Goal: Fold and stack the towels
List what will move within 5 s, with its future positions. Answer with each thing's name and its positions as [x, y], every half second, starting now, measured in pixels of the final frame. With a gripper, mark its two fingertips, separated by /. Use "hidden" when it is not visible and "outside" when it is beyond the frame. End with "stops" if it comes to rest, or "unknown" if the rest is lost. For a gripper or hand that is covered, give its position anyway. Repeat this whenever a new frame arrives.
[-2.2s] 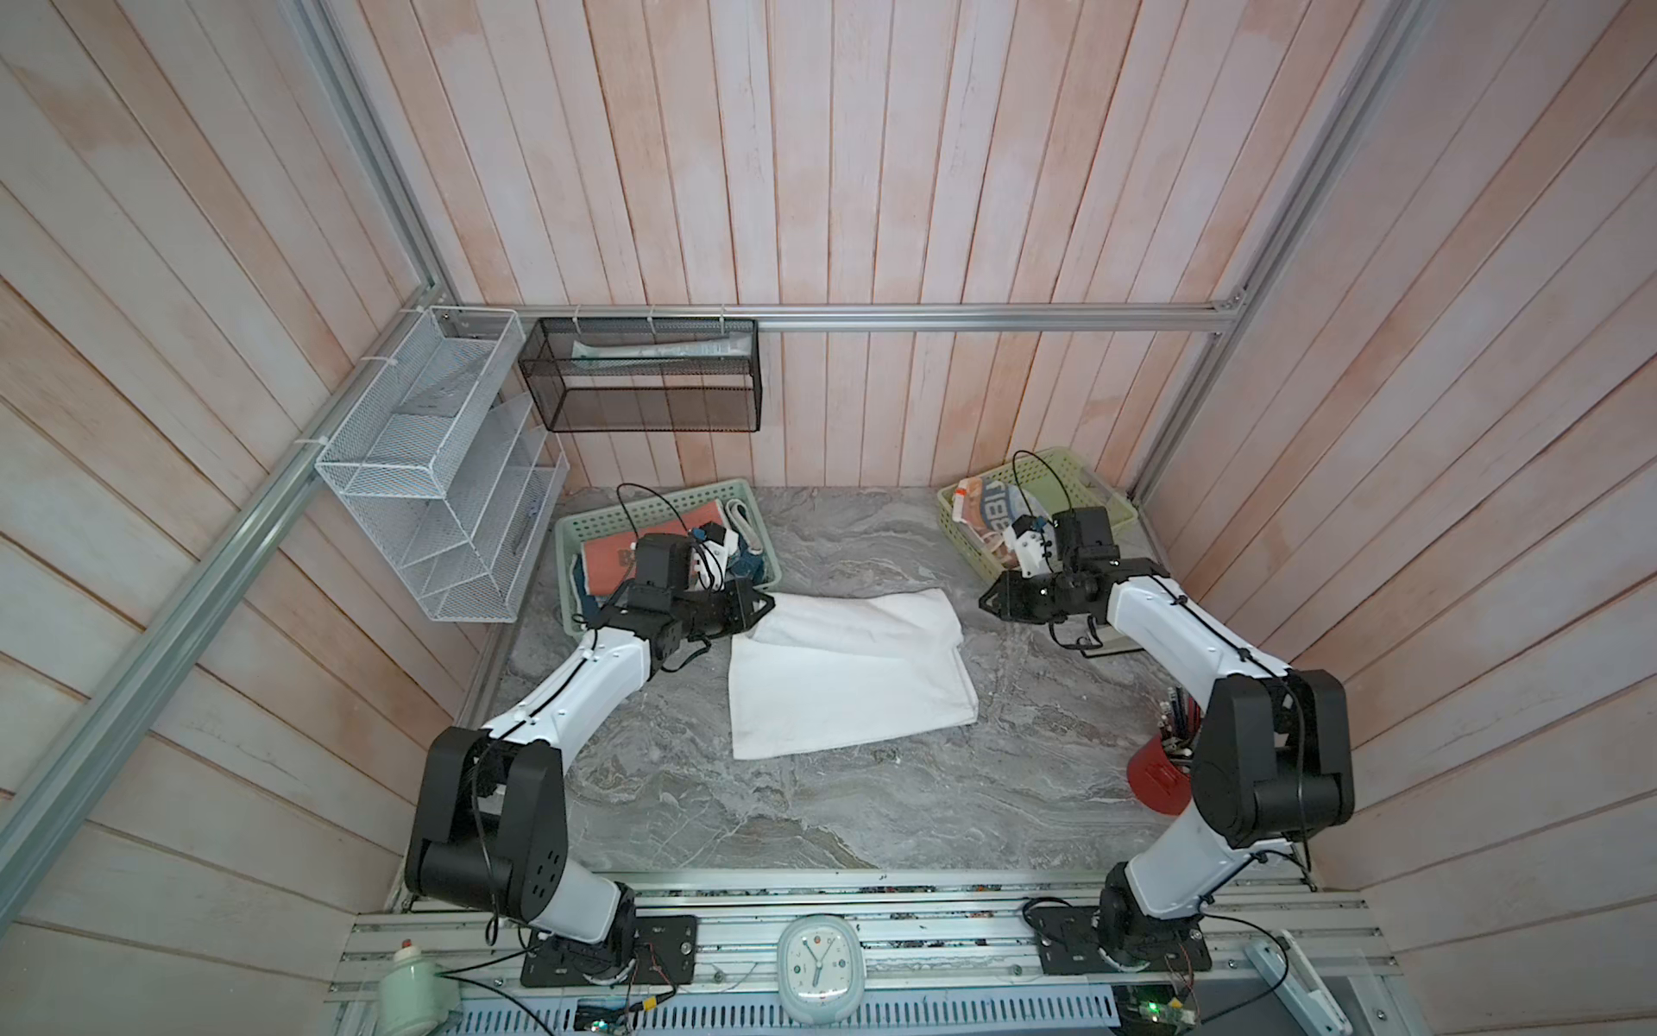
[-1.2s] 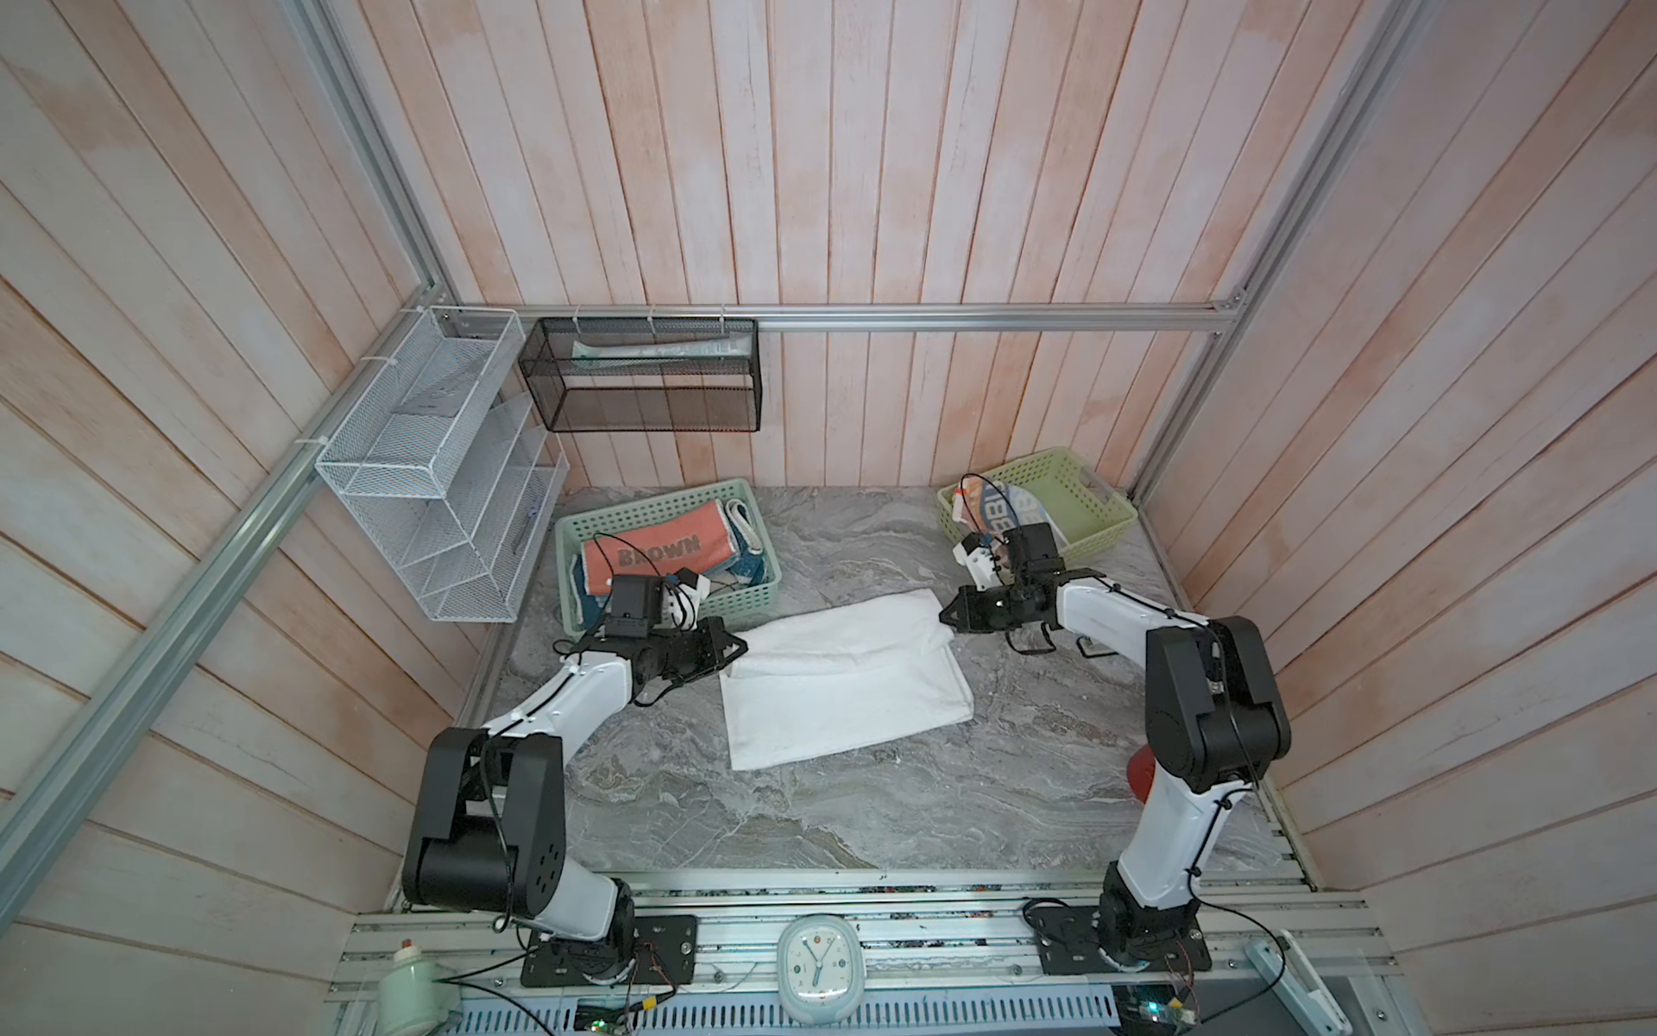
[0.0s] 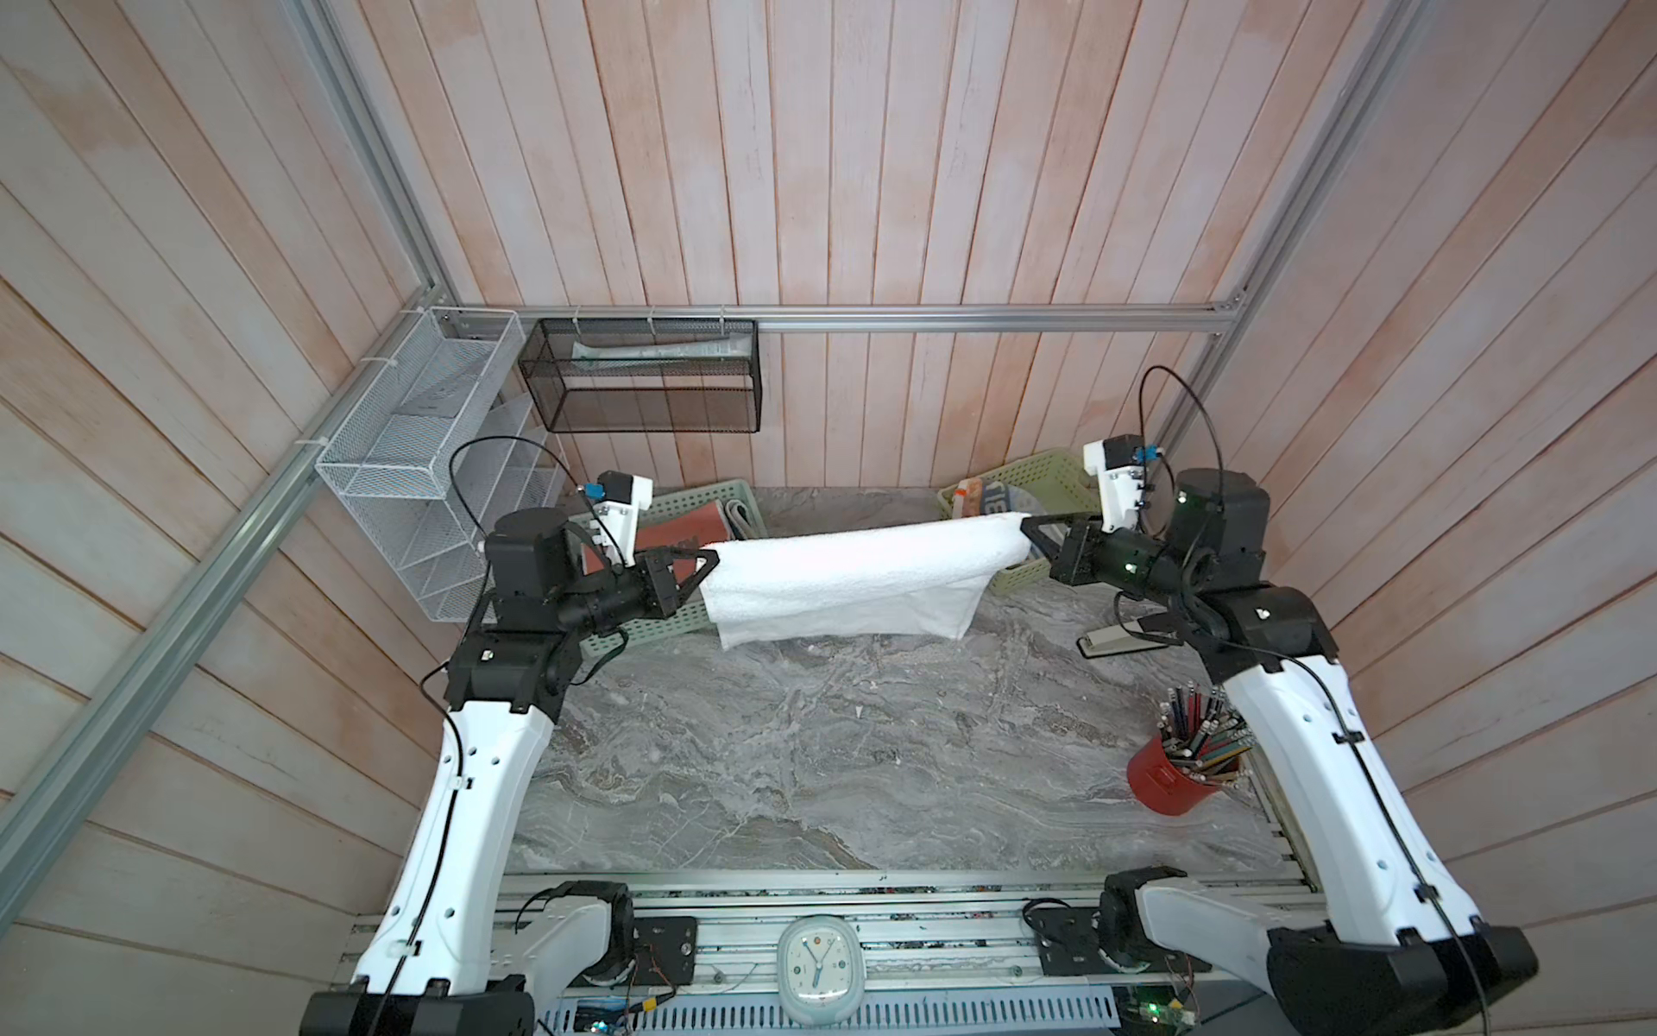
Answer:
white towel: [860, 578] [867, 648] [863, 700] [863, 683] [883, 659] [900, 669] [872, 692] [862, 705] [865, 725] [870, 743] [870, 743]
robot's left gripper: [715, 557]/[715, 557] [710, 590]/[710, 590] [739, 620]/[739, 620] [744, 603]/[744, 603] [732, 605]/[732, 605] [741, 582]/[741, 582] [744, 582]/[758, 575] [766, 647]/[782, 644] [794, 742]/[810, 740] [741, 655]/[763, 647] [761, 645]/[773, 642]
robot's right gripper: [1025, 522]/[1025, 522] [1059, 551]/[1060, 551] [994, 599]/[995, 599] [985, 588]/[985, 588] [1064, 584]/[1064, 584] [1074, 549]/[1074, 549] [967, 579]/[986, 584] [941, 662]/[957, 663] [956, 733]/[970, 734] [979, 651]/[1000, 655] [965, 640]/[982, 644]

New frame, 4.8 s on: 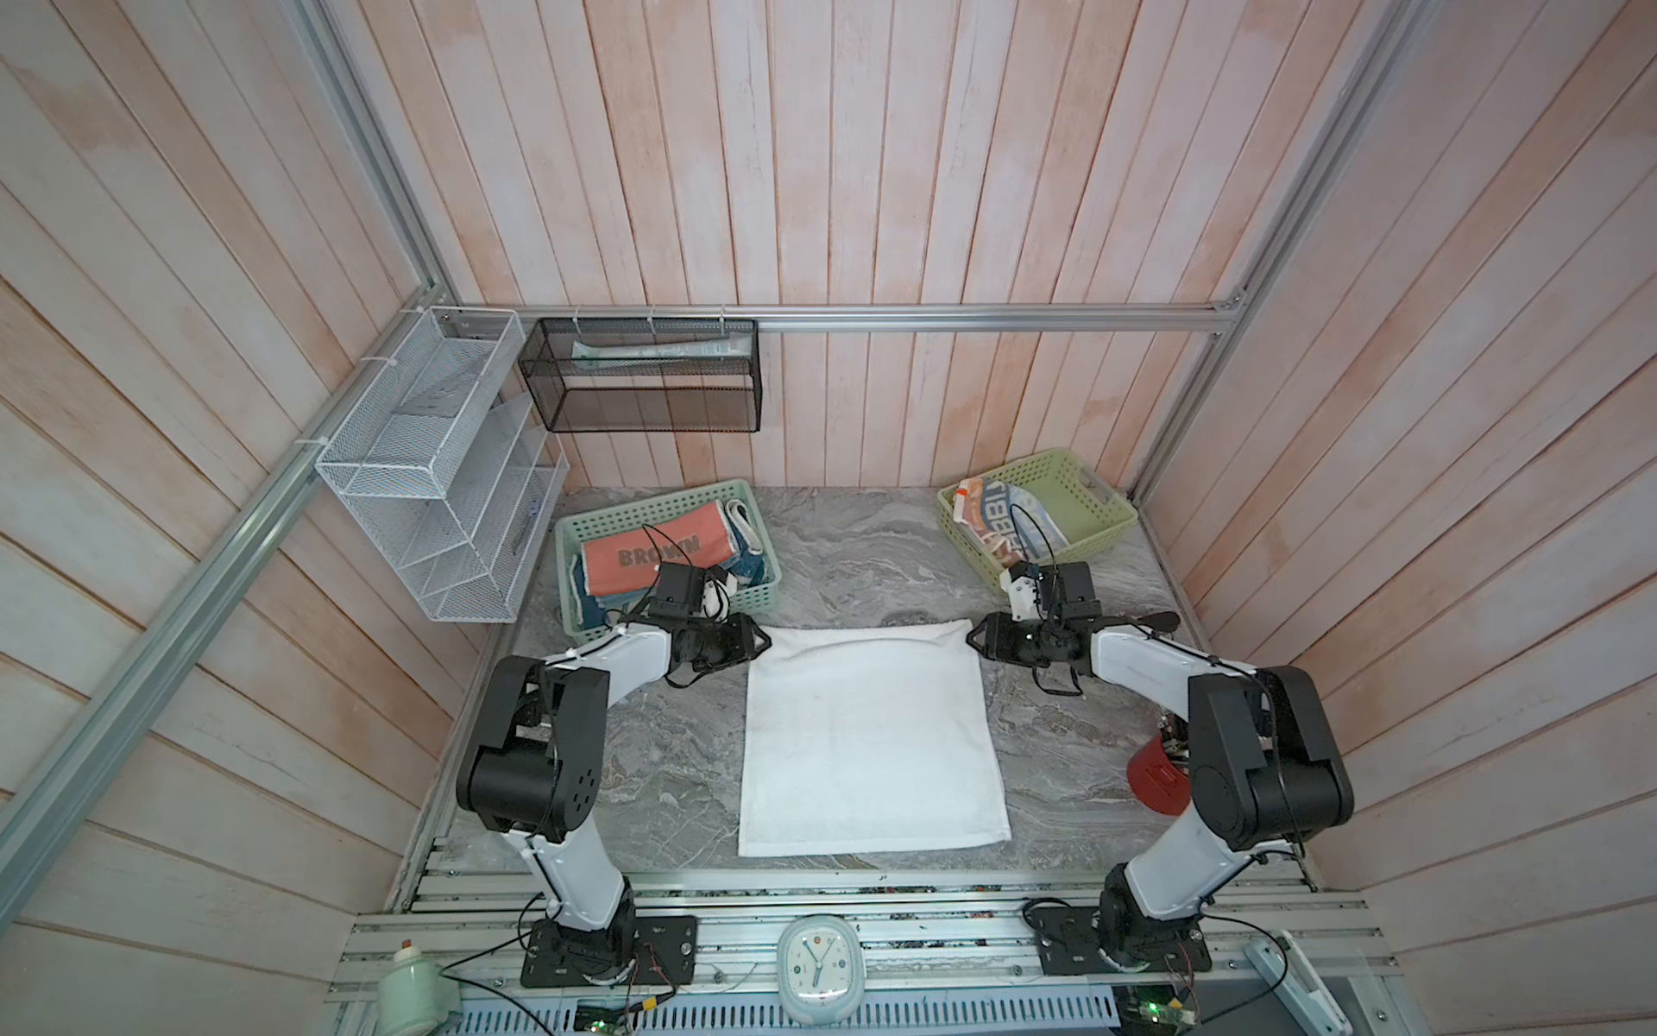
white towel: [870, 743] [870, 743] [870, 741] [876, 700] [882, 658] [879, 689] [874, 693] [876, 712] [878, 721] stops
robot's left gripper: [753, 648]/[770, 643] [769, 642]/[775, 640] [765, 630]/[765, 630] [739, 560]/[739, 560] [725, 563]/[725, 563] [750, 601]/[750, 601] [759, 592]/[759, 592] [757, 683]/[757, 683] [759, 708]/[759, 708] [742, 770]/[756, 759] [743, 745]/[764, 728]
robot's right gripper: [968, 638]/[988, 643] [961, 636]/[975, 639] [971, 622]/[971, 622] [1026, 555]/[1027, 555] [1072, 563]/[1073, 563] [1020, 584]/[1020, 584] [984, 587]/[984, 587] [997, 665]/[997, 665] [1012, 690]/[1012, 690] [1008, 728]/[1024, 736] [981, 716]/[1004, 723]

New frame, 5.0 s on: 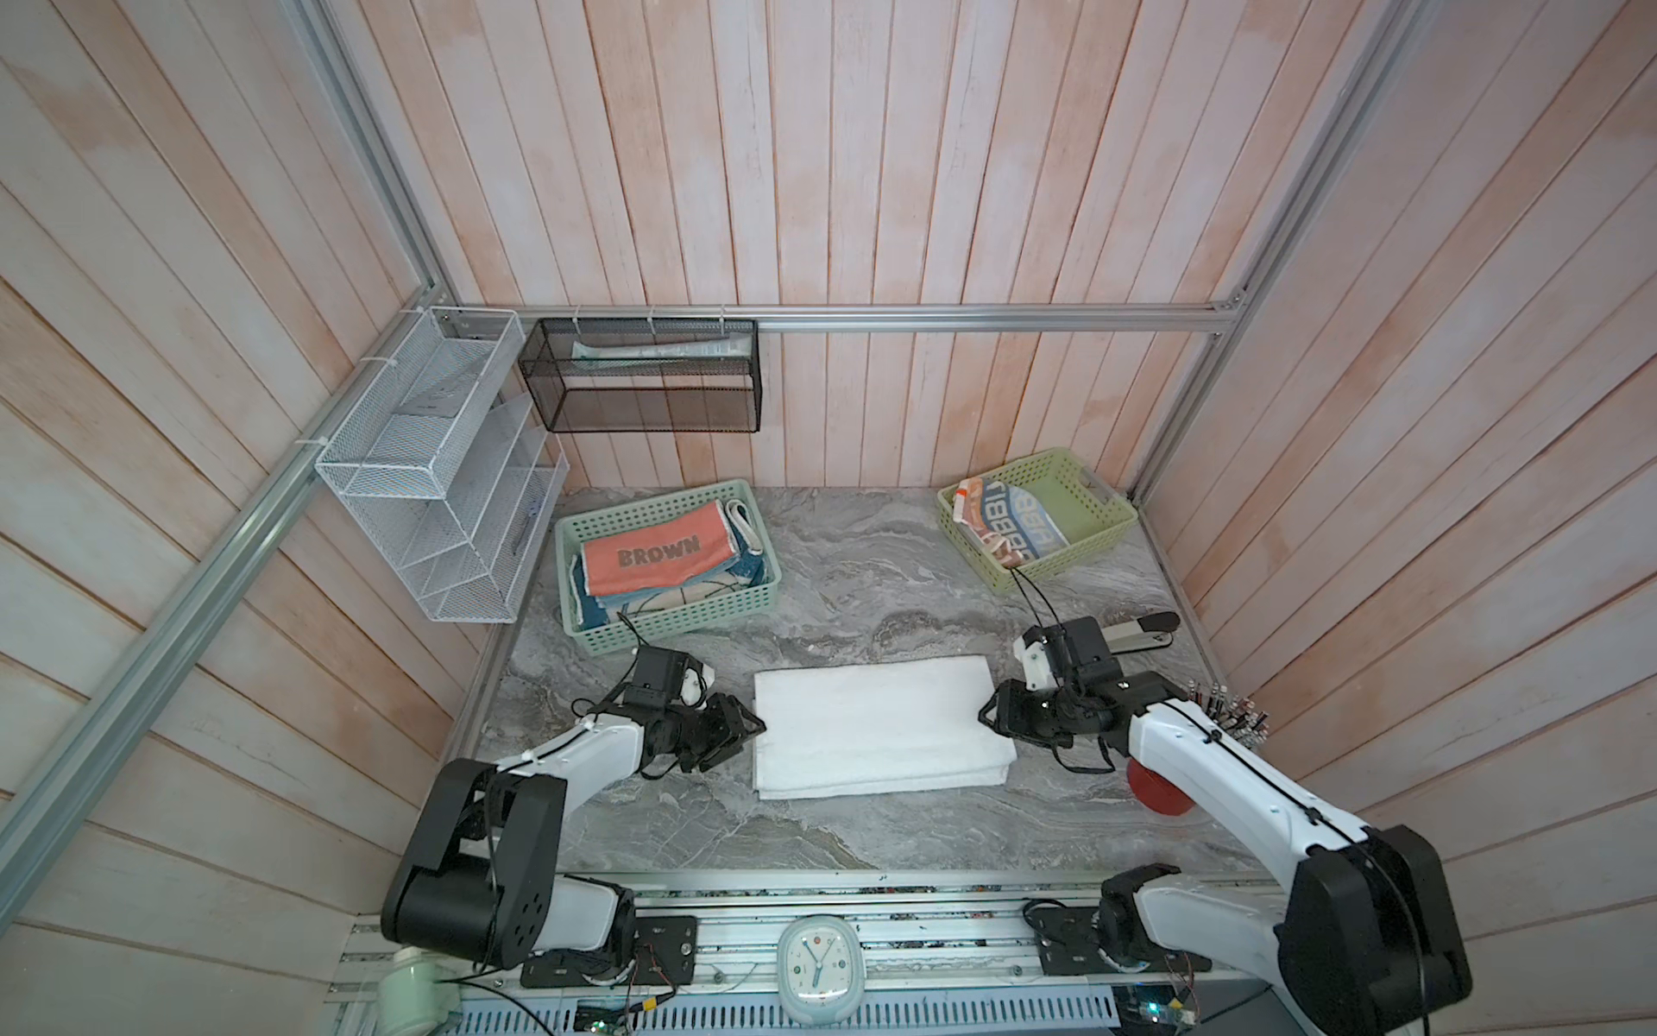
white towel: [880, 725] [880, 725] [872, 647] [865, 570] [763, 537] [722, 523] [728, 526] [729, 531] [721, 537] [712, 543] [703, 550]
robot's left gripper: [743, 745]/[764, 728] [778, 725]/[797, 709] [807, 662]/[808, 661] [832, 511]/[832, 511] [703, 461]/[704, 460] [676, 528]/[677, 527] [680, 540]/[681, 539] [714, 559]/[714, 559] [721, 552]/[722, 551] [661, 505]/[662, 505] [630, 562]/[631, 562]
robot's right gripper: [981, 716]/[1004, 722] [951, 726]/[973, 730] [958, 699]/[981, 701] [964, 685]/[987, 687] [956, 679]/[978, 681] [853, 583]/[872, 583] [770, 561]/[786, 560] [767, 570]/[780, 570] [775, 573]/[782, 573] stops

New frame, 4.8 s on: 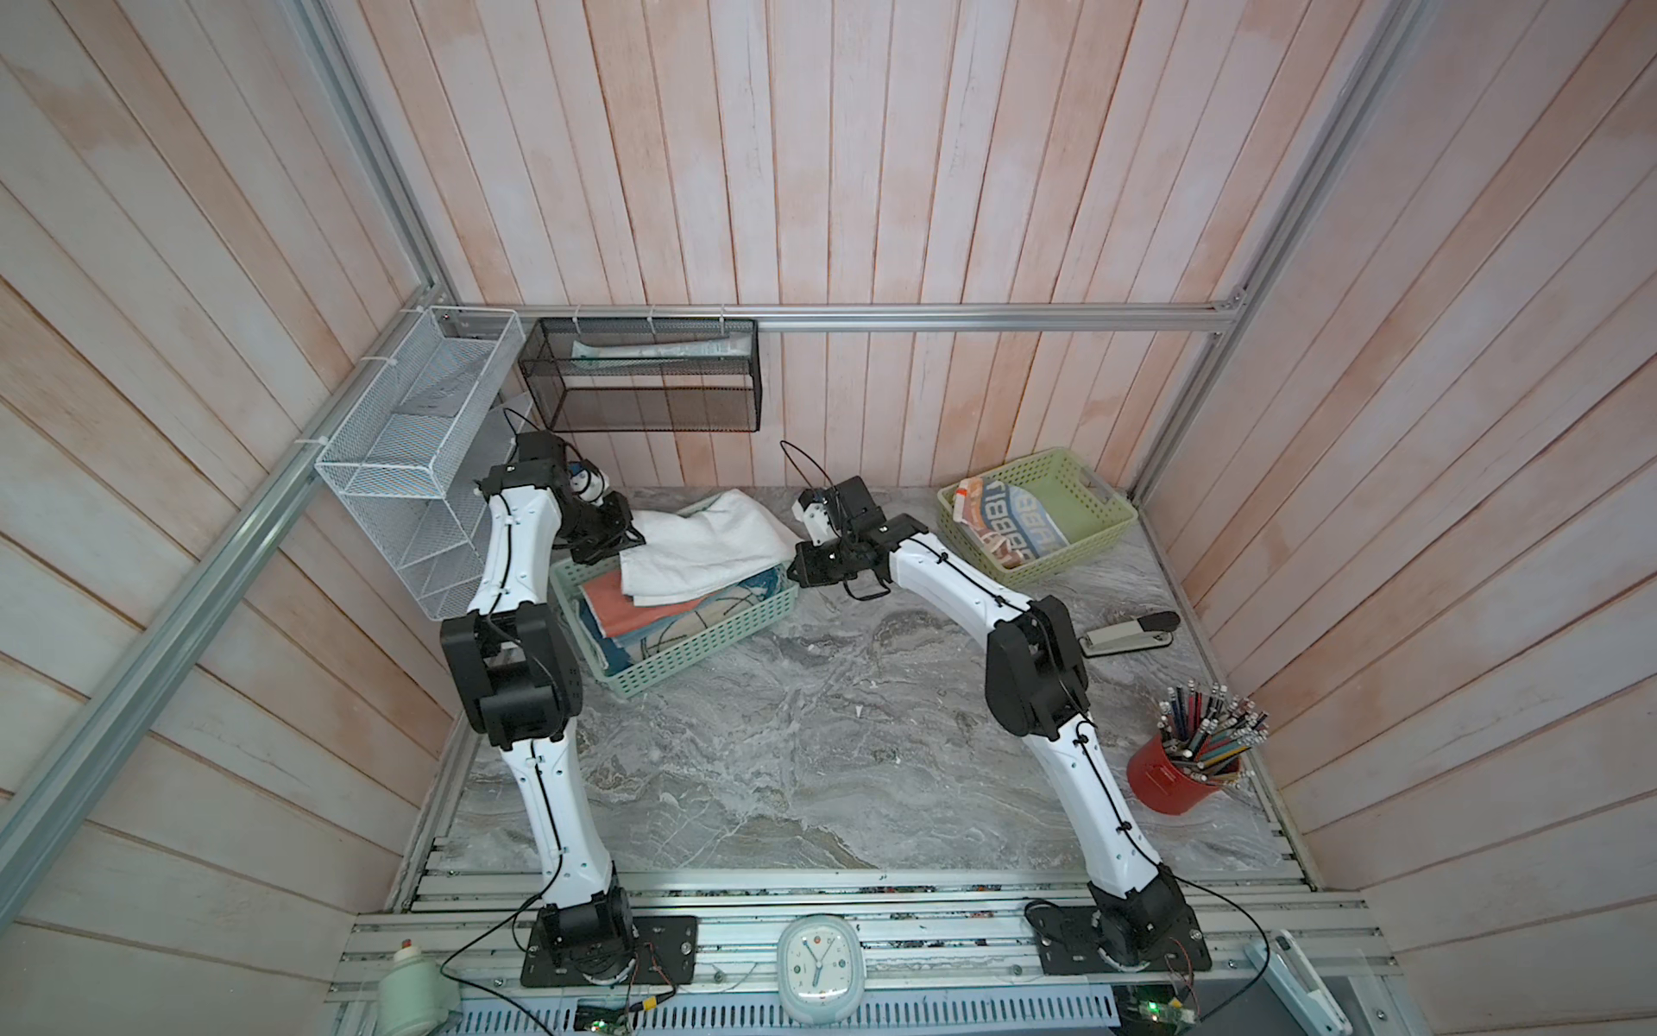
white towel: [707, 546] [697, 554] [687, 562] [681, 566] [676, 568] stops
colorful RABBIT print towel: [1004, 521] [1004, 521] [1004, 521] [1004, 521] [1004, 521] [1003, 521] [1000, 522] [997, 523] [997, 523] [997, 526] [995, 465]
robot's left gripper: [641, 542]/[642, 542] [612, 565]/[613, 564] [601, 584]/[602, 583] [574, 595]/[596, 583] [572, 566]/[599, 553] [692, 528]/[717, 524] [777, 537]/[798, 536] [791, 547]/[812, 545] stops
robot's right gripper: [788, 574]/[791, 574] [789, 574]/[792, 574] [789, 574]/[792, 574] [789, 574]/[794, 573] [786, 532]/[804, 528] [965, 467]/[990, 470] [968, 497]/[993, 505] [960, 492]/[963, 493] [948, 487]/[969, 495] [938, 498]/[946, 501] [962, 470]/[963, 470]

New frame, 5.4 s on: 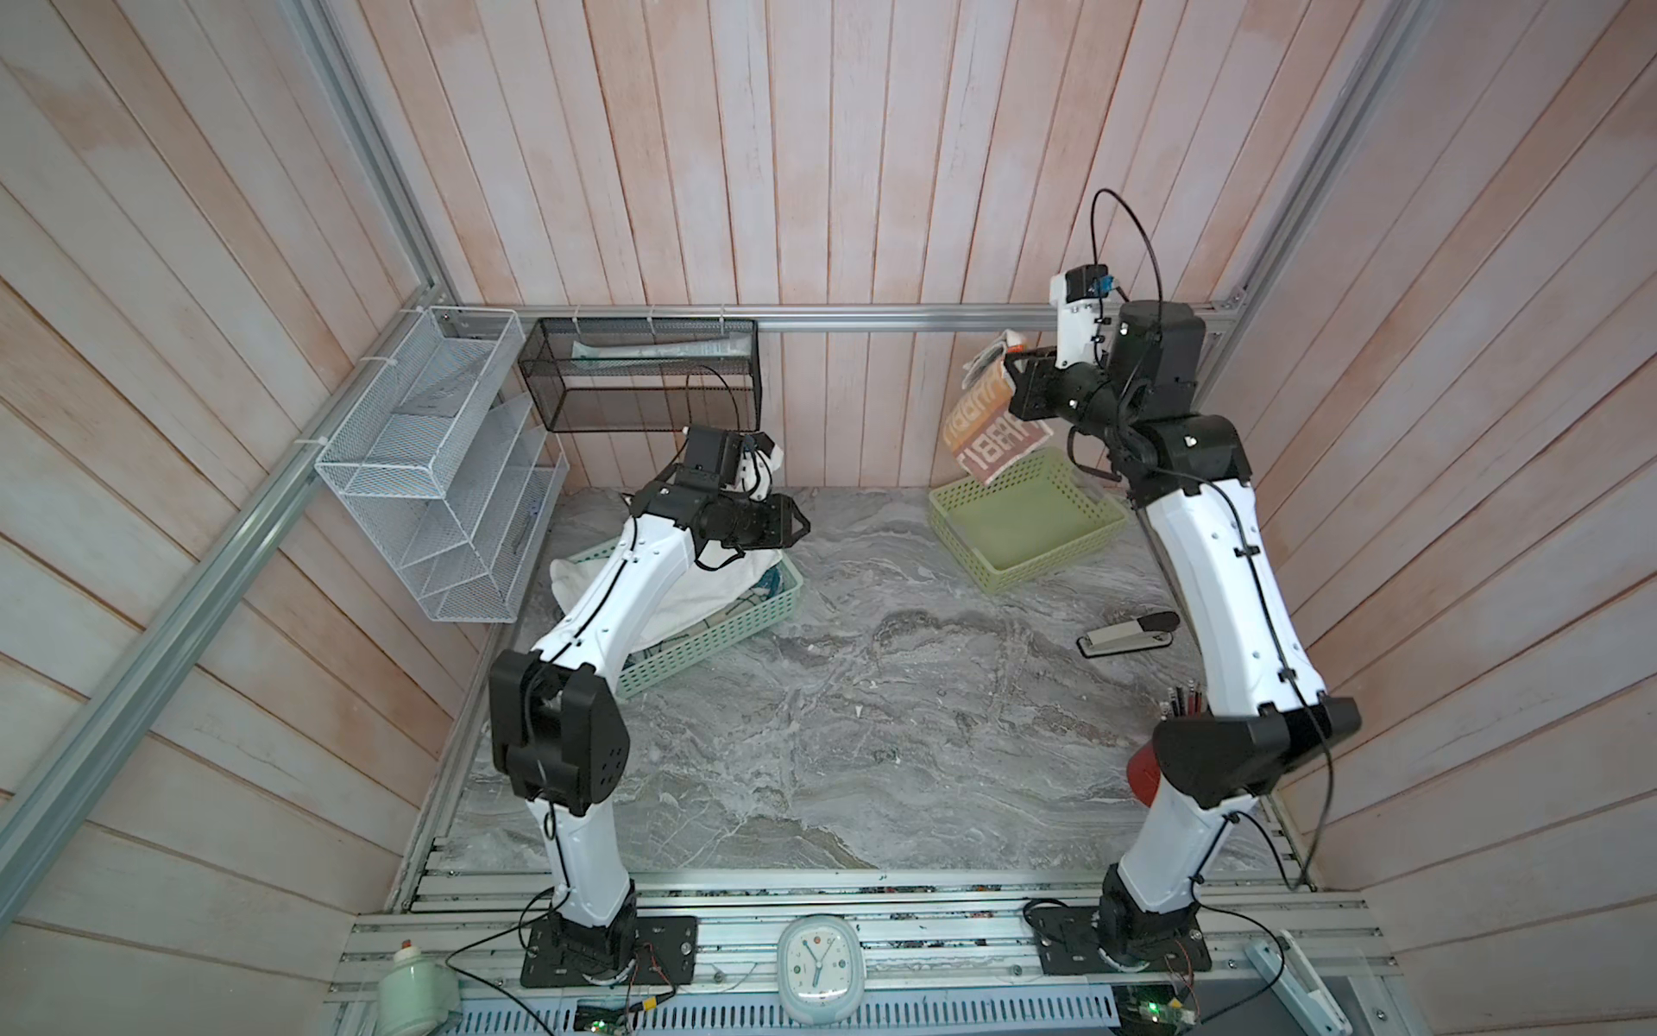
colorful RABBIT print towel: [994, 417] [896, 671] [896, 671] [890, 661] [884, 651] [866, 665] [835, 703] [831, 702] [835, 704] [839, 704] [852, 682]
robot's left gripper: [788, 529]/[808, 528] [776, 602]/[796, 599] [840, 652]/[861, 654] [871, 670]/[896, 672] [885, 662]/[885, 662] [762, 642]/[762, 642] [719, 722]/[741, 713] [852, 687]/[875, 683] [880, 692]/[899, 684] [900, 689]/[906, 686] [874, 637]/[874, 637]
robot's right gripper: [1004, 360]/[1005, 360] [942, 594]/[962, 595] [927, 626]/[947, 628] [898, 664]/[908, 665] [903, 634]/[904, 634] [891, 565]/[892, 565] [970, 730]/[971, 730] [973, 709]/[974, 709] [973, 706]/[974, 706] [969, 705]/[970, 705] [983, 672]/[984, 672]

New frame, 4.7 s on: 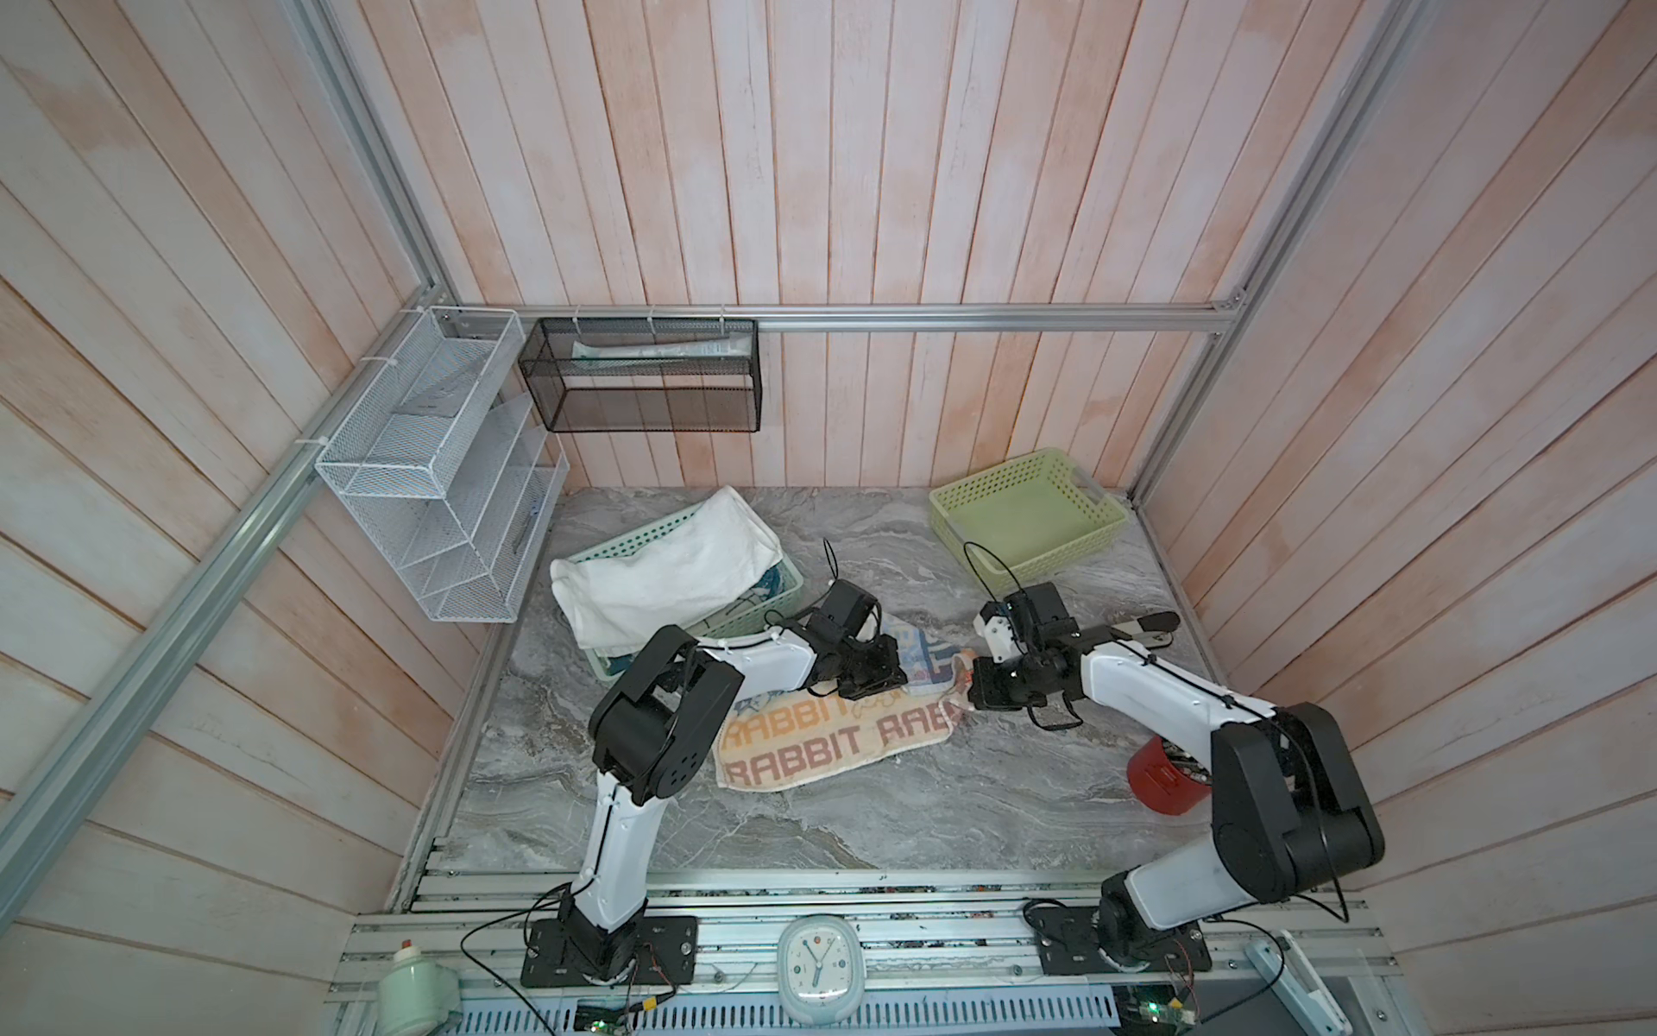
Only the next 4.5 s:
colorful RABBIT print towel: [841, 704] [859, 668] [937, 594] [951, 629] [915, 644] [888, 664] [886, 680] stops
robot's left gripper: [905, 680]/[905, 680] [857, 563]/[857, 563] [855, 510]/[855, 510] [877, 523]/[877, 523] [826, 513]/[826, 513] [823, 559]/[823, 559] [807, 673]/[807, 673] [798, 695]/[798, 695] stops
robot's right gripper: [971, 696]/[971, 696] [995, 627]/[996, 627] [1051, 505]/[1051, 505] [1094, 488]/[1095, 487] [984, 504]/[985, 504] [970, 567]/[970, 567] [962, 689]/[977, 684] [964, 701]/[988, 701] [941, 715]/[958, 721] [945, 698]/[946, 698]

